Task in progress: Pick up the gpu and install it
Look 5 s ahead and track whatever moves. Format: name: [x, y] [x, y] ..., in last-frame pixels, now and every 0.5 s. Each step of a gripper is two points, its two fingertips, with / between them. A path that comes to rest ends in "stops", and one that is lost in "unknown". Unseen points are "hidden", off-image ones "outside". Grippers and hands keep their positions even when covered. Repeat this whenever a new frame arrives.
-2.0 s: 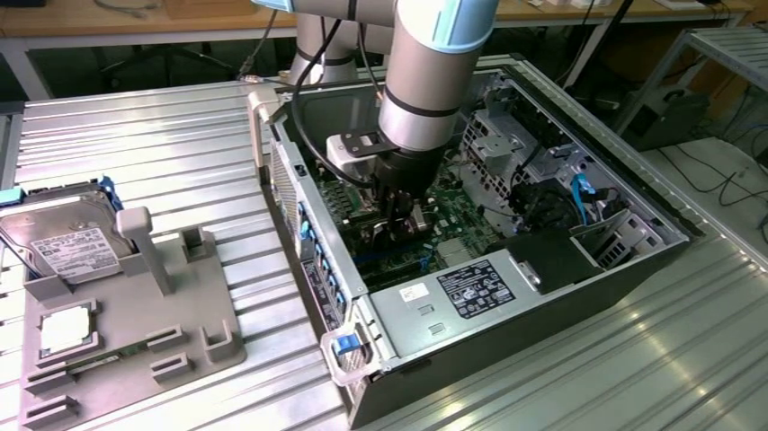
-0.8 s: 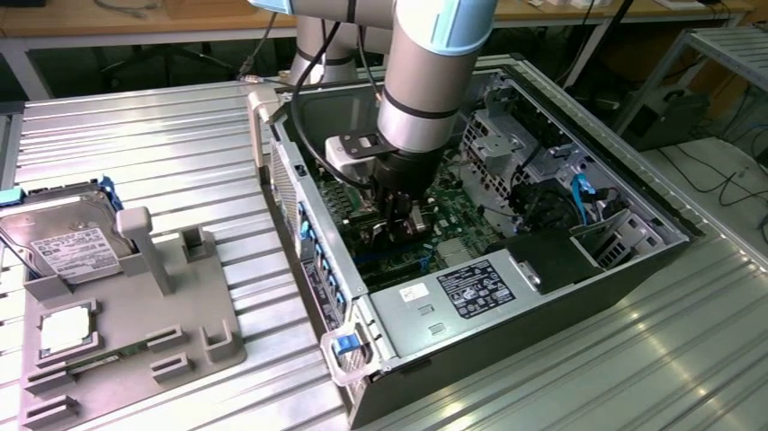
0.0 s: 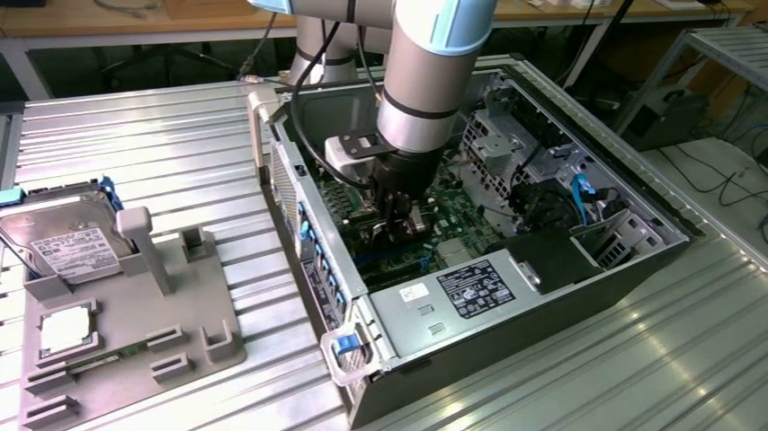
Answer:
gripper: [381, 233]/[386, 244] [380, 236]/[385, 246] [379, 237]/[384, 247] [378, 237]/[384, 247] [378, 235]/[383, 246] [380, 225]/[388, 239] [383, 215]/[390, 229] [385, 215]/[390, 224] [387, 218]/[388, 218] stops

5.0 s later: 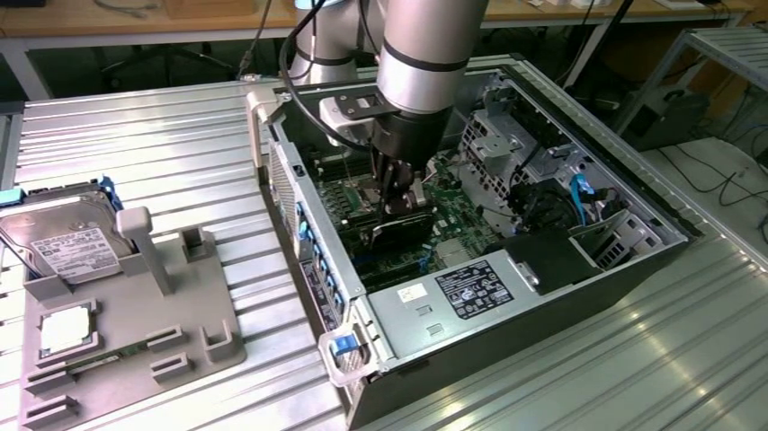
gripper: [386, 216]/[386, 217] [386, 216]/[386, 217] [386, 216]/[386, 217] [385, 217]/[385, 217] [374, 220]/[374, 220] [372, 213]/[372, 213] [367, 212]/[367, 212] [365, 212]/[365, 212] [358, 213]/[358, 214] [349, 213]/[349, 214] [345, 211]/[345, 211]

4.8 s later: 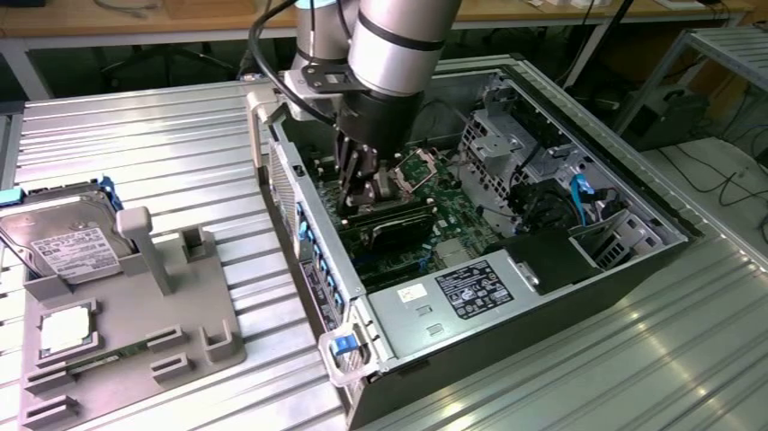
gripper: [347, 211]/[347, 211] [341, 211]/[341, 211] [334, 211]/[334, 211] [331, 211]/[331, 211] [329, 212]/[329, 212] [327, 212]/[327, 213] [326, 213]/[326, 214] [325, 215]/[326, 216] [325, 216]/[325, 217] [325, 217]/[325, 217] [332, 215]/[332, 216]

